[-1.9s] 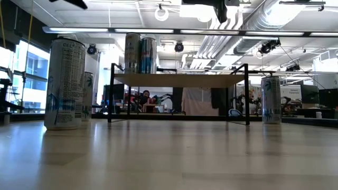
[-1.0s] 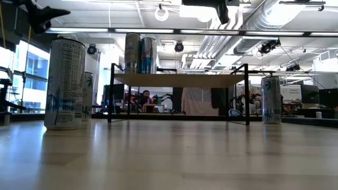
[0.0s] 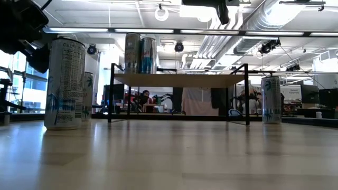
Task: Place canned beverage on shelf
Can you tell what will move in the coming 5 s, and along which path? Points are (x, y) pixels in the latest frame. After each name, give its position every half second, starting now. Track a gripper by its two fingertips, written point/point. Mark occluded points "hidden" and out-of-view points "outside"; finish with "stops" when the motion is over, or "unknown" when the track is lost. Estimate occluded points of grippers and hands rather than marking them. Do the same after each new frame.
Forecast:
white Celsius can: (65, 84) (65, 84) (66, 84) (67, 84) (67, 84) (69, 84) (76, 65) (83, 41) (128, 17) (161, 2) (154, 0)
robot's left gripper: (62, 62)/(40, 41) (63, 68)/(43, 46) (61, 70)/(45, 45) (66, 71)/(49, 53) (71, 81)/(51, 71) (81, 84)/(65, 78) (81, 93)/(69, 87) (86, 68)/(76, 55) (134, 11)/outside outside outside
robot's right gripper: (184, 2)/(184, 2) (184, 3)/(184, 3) (184, 3)/(184, 3) (184, 3)/(184, 3) (184, 3)/(184, 3) (184, 3)/(184, 3) (184, 3)/(184, 3) (184, 2)/(184, 2) outside outside outside

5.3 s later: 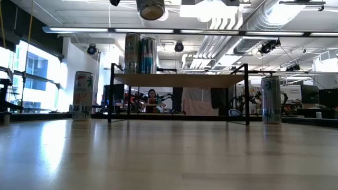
white Celsius can: (150, 0) (137, 0) (134, 0) (134, 0) (160, 2) (182, 30) (183, 47) (182, 51) stops
robot's left gripper: outside outside outside outside (159, 2)/outside (181, 32)/(192, 25) (179, 54)/(190, 50) (177, 54)/(189, 50) (176, 55)/(188, 51) (175, 55)/(188, 52) (174, 54)/(190, 50)

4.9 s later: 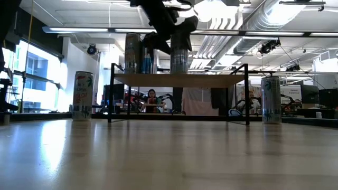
robot's left gripper: (174, 54)/(190, 50) (176, 53)/(193, 48) (174, 49)/(191, 44) (171, 37)/(188, 30) outside outside outside outside outside outside outside
robot's right gripper: outside outside outside outside (219, 5)/(219, 5) (216, 8)/(216, 8) outside outside outside (197, 36)/(197, 36) (191, 49)/(191, 49)

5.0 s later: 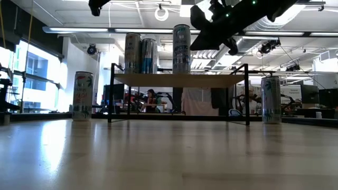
white Celsius can: (182, 50) (182, 50) (180, 51) (179, 52) (179, 52) (178, 53) (177, 54) (175, 55) (174, 56) stops
robot's right gripper: (191, 49)/(191, 49) (188, 54)/(188, 54) (187, 54)/(187, 54) (187, 54)/(187, 54) (185, 48)/(185, 48) (185, 50)/(185, 50) (177, 60)/(177, 60) (178, 60)/(178, 60) (177, 58)/(177, 58) (171, 56)/(171, 56) (183, 50)/(183, 50)

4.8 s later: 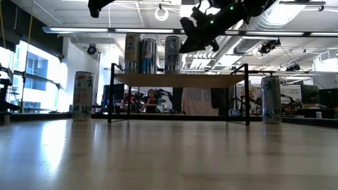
white Celsius can: (173, 57) (173, 57) (173, 57) (170, 58) (168, 58) (166, 59) stops
robot's right gripper: (179, 53)/(179, 53) (183, 49)/(183, 49) (180, 56)/(180, 56) (176, 60)/(176, 60) (176, 59)/(176, 59) (173, 59)/(173, 59) (165, 58)/(165, 58) (177, 40)/(177, 40) outside outside outside

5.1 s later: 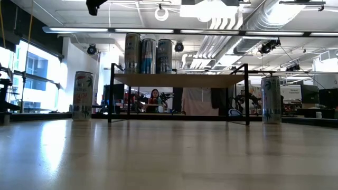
robot's right gripper: outside outside outside outside outside outside outside/(235, 8) outside outside outside outside

